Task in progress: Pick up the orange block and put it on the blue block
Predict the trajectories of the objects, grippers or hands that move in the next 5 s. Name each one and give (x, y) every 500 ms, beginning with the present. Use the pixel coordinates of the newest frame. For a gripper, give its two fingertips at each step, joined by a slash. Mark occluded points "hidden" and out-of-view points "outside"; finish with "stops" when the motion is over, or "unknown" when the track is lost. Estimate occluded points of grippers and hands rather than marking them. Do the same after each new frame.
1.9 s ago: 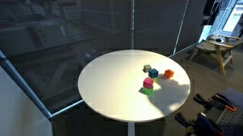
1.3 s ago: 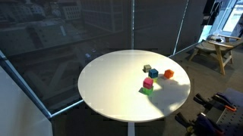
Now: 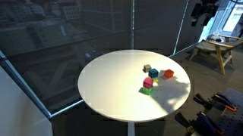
gripper: (205, 27)/(194, 27) (198, 31)/(187, 31) (195, 37)/(184, 38) (192, 42)/(181, 44) (190, 46)/(180, 48) (190, 46)/(180, 48) (189, 47)/(178, 48) (186, 51)/(175, 52) (182, 57)/(172, 59) (180, 62)/(170, 64) (177, 65)/(169, 68)

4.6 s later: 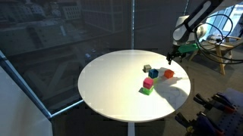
orange block: (169, 74) (169, 74) (169, 74) (169, 74) (169, 74) (169, 74) (171, 72) (173, 69) (173, 63) (171, 59) (168, 59)
gripper: (180, 62)/(170, 64) (177, 66)/(169, 68) (176, 67)/(168, 71) (175, 70)/(167, 73) (174, 70)/(166, 74) (172, 72)/(168, 74) (173, 72)/(169, 73) (175, 68)/(171, 69) (176, 62)/(172, 63) (174, 57)/(170, 59) (169, 57)/(165, 59)

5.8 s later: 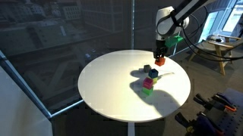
orange block: (160, 62) (158, 65) (156, 66) (155, 67) stops
gripper: (162, 59)/(158, 62) (160, 63)/(157, 65) (158, 64)/(154, 66) (157, 64)/(154, 67) (157, 65)/(153, 68) (157, 65)/(153, 68) (158, 62)/(152, 67) (161, 59)/(155, 64) (164, 55)/(157, 60) (164, 51)/(157, 55) (166, 48)/(158, 52)

